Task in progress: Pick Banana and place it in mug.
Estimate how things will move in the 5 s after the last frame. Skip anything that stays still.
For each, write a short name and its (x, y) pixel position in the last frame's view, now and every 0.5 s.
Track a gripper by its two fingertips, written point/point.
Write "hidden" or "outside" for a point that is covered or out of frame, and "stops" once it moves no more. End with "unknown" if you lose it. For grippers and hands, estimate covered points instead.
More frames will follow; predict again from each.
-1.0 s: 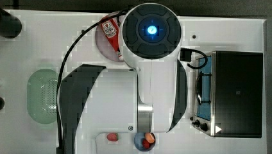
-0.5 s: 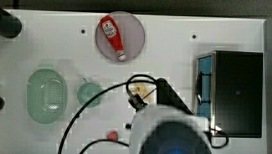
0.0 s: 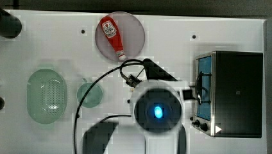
peeled yellow banana: (141, 91) hidden hidden hidden hidden (145, 88) (143, 90) hidden hidden (82, 93) (85, 92)
gripper: (159, 100)/(138, 83) (152, 105)/(134, 99) (153, 97)/(135, 94) (150, 99)/(134, 97) (149, 95)/(142, 93) (149, 99)/(140, 98) (152, 93)/(141, 91) (113, 99)/(102, 96) (82, 106)/(71, 102) (83, 103)/(76, 99) (86, 103)/(74, 96)

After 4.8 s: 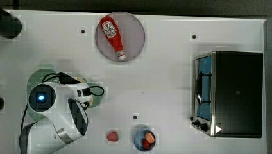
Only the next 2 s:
peeled yellow banana: (83, 91) (88, 93) (93, 95) stops
gripper: (82, 100)/(74, 95) (86, 103)/(69, 93) (95, 100)/(78, 87) (140, 99)/(125, 75) (180, 110)/(166, 79)

